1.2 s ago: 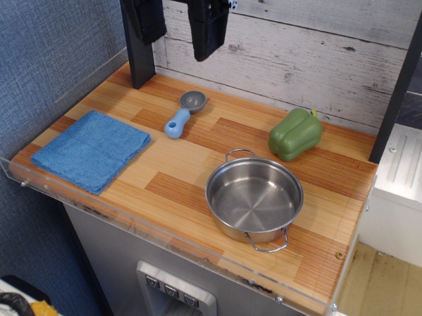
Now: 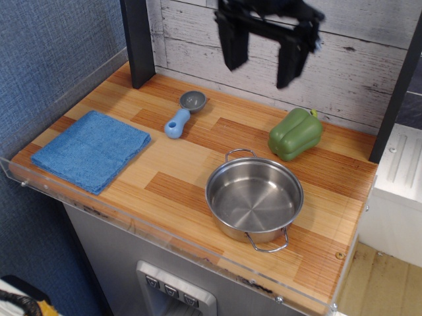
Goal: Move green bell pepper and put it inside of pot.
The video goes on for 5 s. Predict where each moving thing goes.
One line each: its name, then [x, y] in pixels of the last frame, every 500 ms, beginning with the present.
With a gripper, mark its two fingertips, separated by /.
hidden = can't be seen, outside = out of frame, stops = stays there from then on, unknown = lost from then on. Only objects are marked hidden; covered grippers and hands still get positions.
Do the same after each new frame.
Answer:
green bell pepper: [295, 134] [295, 134] [295, 134] [295, 133] [296, 130] [297, 129] [303, 102] [286, 111] [265, 143] [261, 169] [256, 195]
black robot gripper: [233, 69]/[282, 88] [242, 88]/[288, 105] [250, 106]/[295, 123] [260, 122]/[303, 137] [269, 129]/[310, 144] [276, 136]/[315, 151] [280, 111]/[322, 125] [261, 118]/[307, 136] [240, 148]/[284, 169] [235, 171]/[278, 195] [231, 194]/[272, 220]

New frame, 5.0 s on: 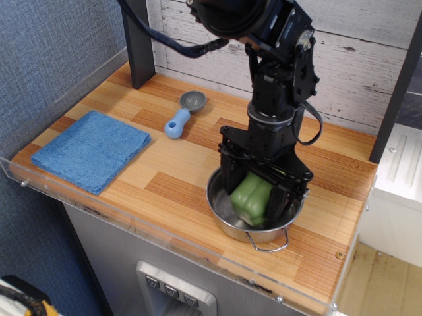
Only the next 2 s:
black robot gripper: [231, 194]/[272, 220] [221, 143]/[266, 166] [213, 112]/[260, 133] [208, 111]/[255, 131] [208, 111]/[255, 131]

